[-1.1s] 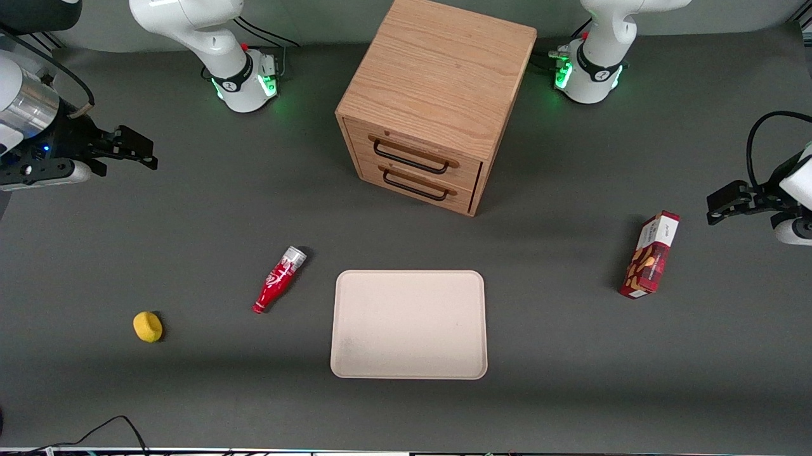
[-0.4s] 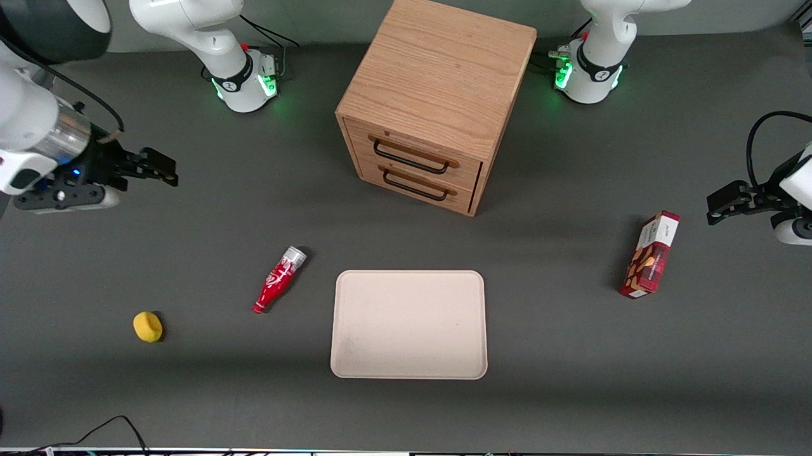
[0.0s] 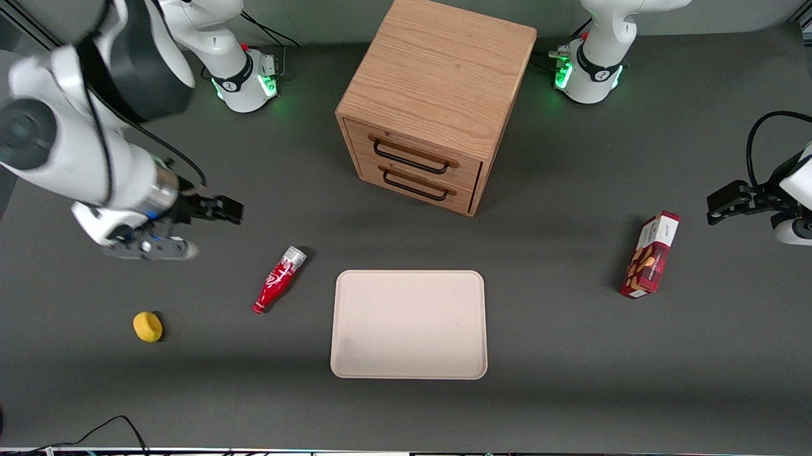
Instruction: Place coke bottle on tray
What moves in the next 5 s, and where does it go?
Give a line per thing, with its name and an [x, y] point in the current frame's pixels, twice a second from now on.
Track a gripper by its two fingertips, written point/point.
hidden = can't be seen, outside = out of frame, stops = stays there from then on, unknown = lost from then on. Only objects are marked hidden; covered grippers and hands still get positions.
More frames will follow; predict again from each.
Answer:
red coke bottle: [279, 279] [279, 279] [279, 279] [279, 279] [279, 279] [279, 279] [280, 280] [255, 264] [198, 232] [176, 220] [242, 254]
gripper: [192, 219]/[237, 219] [232, 255]/[270, 265] [243, 258]/[273, 275] [252, 257]/[280, 275] [258, 265]/[285, 283] [262, 269]/[288, 287] [272, 276]/[287, 287] [259, 274]/[275, 285] [187, 226]/[209, 236] [131, 203]/[159, 205] [229, 254]/[254, 256]

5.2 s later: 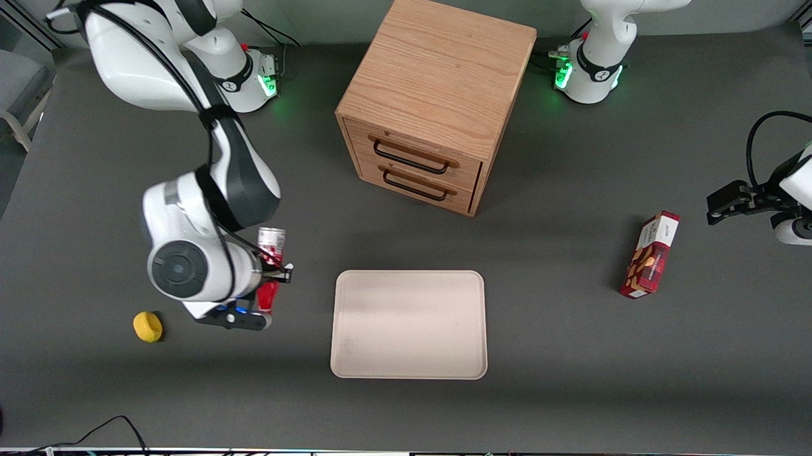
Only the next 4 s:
red coke bottle: [269, 269] [320, 296] [347, 308] stops
gripper: [258, 270]/[282, 274] [307, 299]/[328, 302] [342, 306]/[362, 307] [338, 311]/[359, 311] [327, 314]/[361, 315] [327, 314]/[361, 315] [311, 303]/[348, 305] [221, 261]/[265, 258] [122, 195]/[167, 192]

